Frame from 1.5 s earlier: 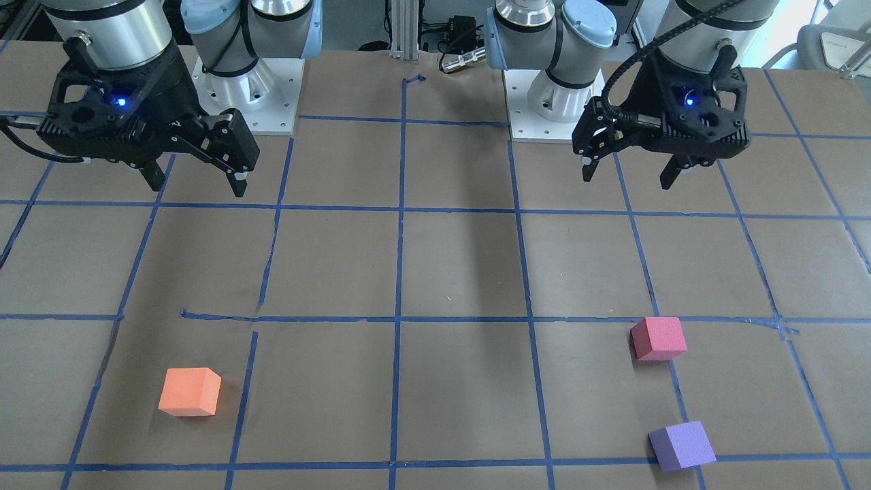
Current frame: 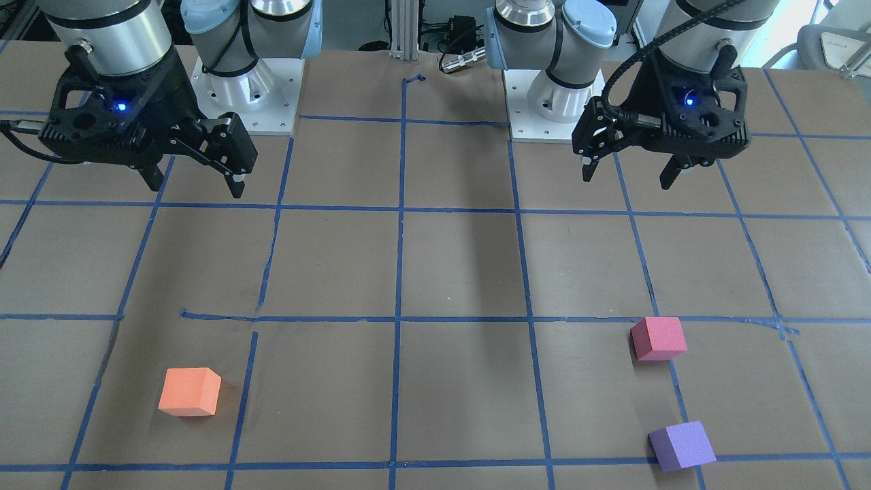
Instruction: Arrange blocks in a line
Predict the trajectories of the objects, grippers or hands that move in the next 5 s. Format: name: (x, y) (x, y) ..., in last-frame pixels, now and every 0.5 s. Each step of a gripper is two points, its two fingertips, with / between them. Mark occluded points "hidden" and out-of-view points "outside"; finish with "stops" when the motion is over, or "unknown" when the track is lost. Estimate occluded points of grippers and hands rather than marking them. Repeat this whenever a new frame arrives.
orange block: (191, 391) (191, 391) (191, 391) (191, 391) (191, 391) (191, 391) (191, 391) (191, 391) (199, 392) (226, 396) (252, 401)
robot's right gripper: (238, 193)/(163, 186) (233, 193)/(158, 185) (233, 193)/(157, 186) (231, 195)/(156, 189) (163, 216)/(88, 206) (139, 318)/(68, 315) (191, 383)/(129, 385) (214, 393)/(158, 395) (218, 396)/(166, 398) (209, 400)/(174, 401) (255, 402)/(220, 405)

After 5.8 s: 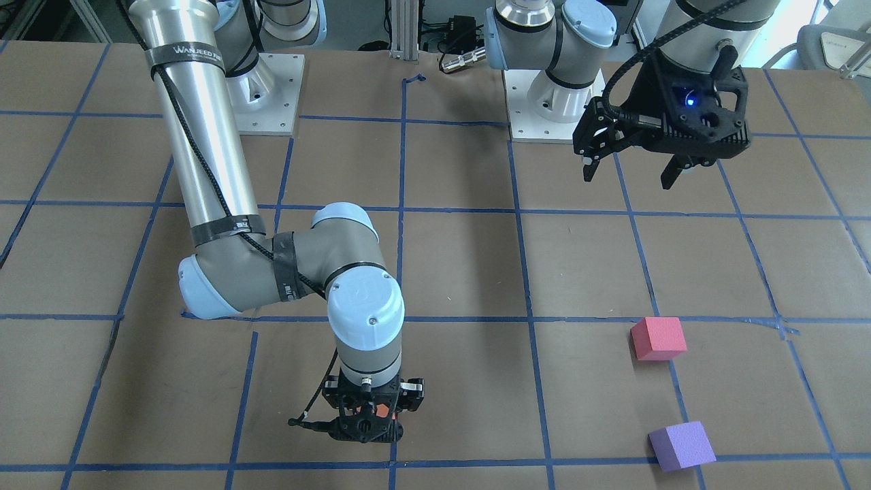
orange block: (376, 403) (403, 399) (409, 397) stops
robot's left gripper: (659, 185)/(588, 178) (660, 185)/(589, 179) (660, 185)/(589, 179) (660, 185)/(589, 179) (660, 185)/(589, 179) (661, 185)/(590, 179) (662, 185)/(591, 179) (663, 185)/(592, 179) (665, 187)/(593, 179) (648, 214)/(577, 213) (569, 269)/(500, 268)
robot's right gripper: (393, 412)/(359, 411) (421, 407)/(386, 405) (427, 402)/(393, 399) (428, 401)/(395, 398) (428, 401)/(395, 399) (429, 401)/(396, 399) (435, 400)/(392, 396) (439, 385)/(382, 382) (383, 308)/(316, 307) (297, 214)/(228, 207) (269, 195)/(197, 187)

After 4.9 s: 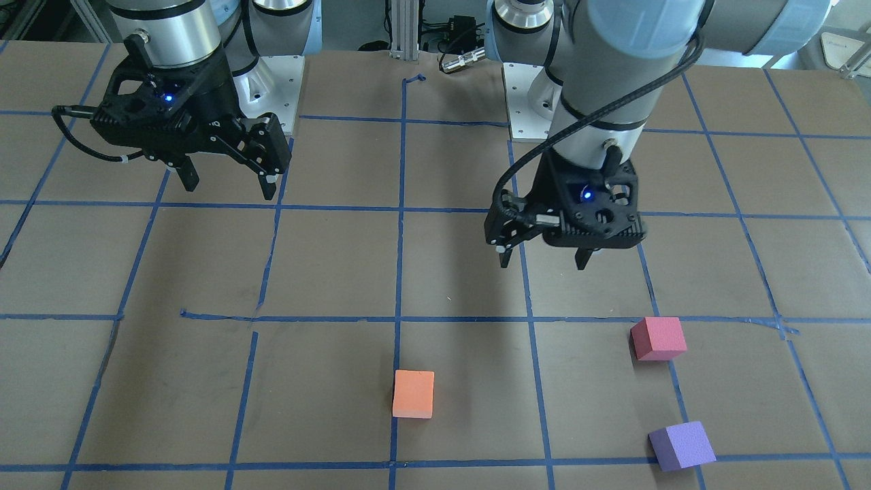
orange block: (414, 393) (414, 393) (414, 393) (414, 393) (414, 393) (415, 393) (418, 393) (476, 399) (537, 404) (600, 395) (663, 385)
robot's left gripper: (578, 262)/(509, 261) (504, 333)/(441, 332) (458, 375)/(400, 374) (447, 389)/(391, 392) (441, 398)/(387, 402) (442, 399)/(391, 404) (434, 401)/(402, 404) (464, 403)/(431, 406) (553, 404)/(520, 408) (658, 390)/(625, 392) (707, 380)/(676, 380)

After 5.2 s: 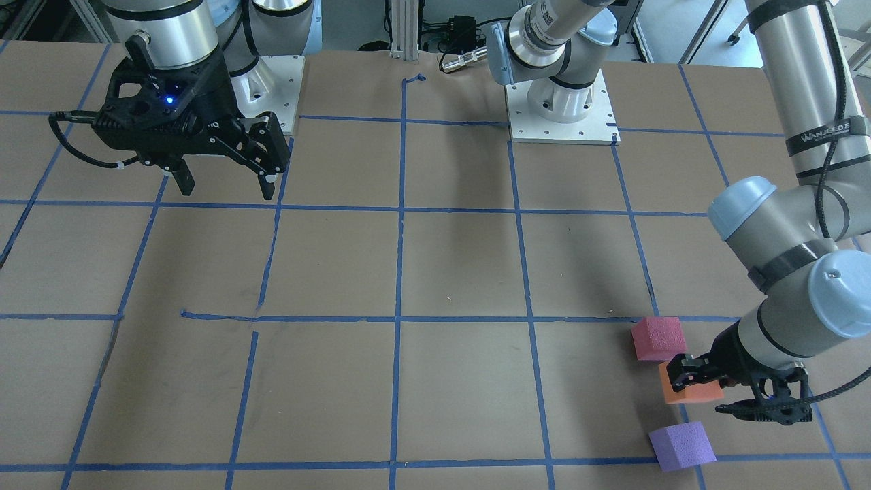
orange block: (691, 381) (683, 382) (674, 383) (670, 385) stops
robot's left gripper: (706, 385)/(676, 385) (692, 390)/(663, 389) (685, 390)/(657, 389) (684, 392)/(655, 392) (684, 393)/(656, 392) (688, 392)/(652, 392) (705, 387)/(653, 387) (697, 350)/(639, 350) (627, 256)/(561, 255) (607, 194)/(539, 191) (616, 183)/(546, 181)

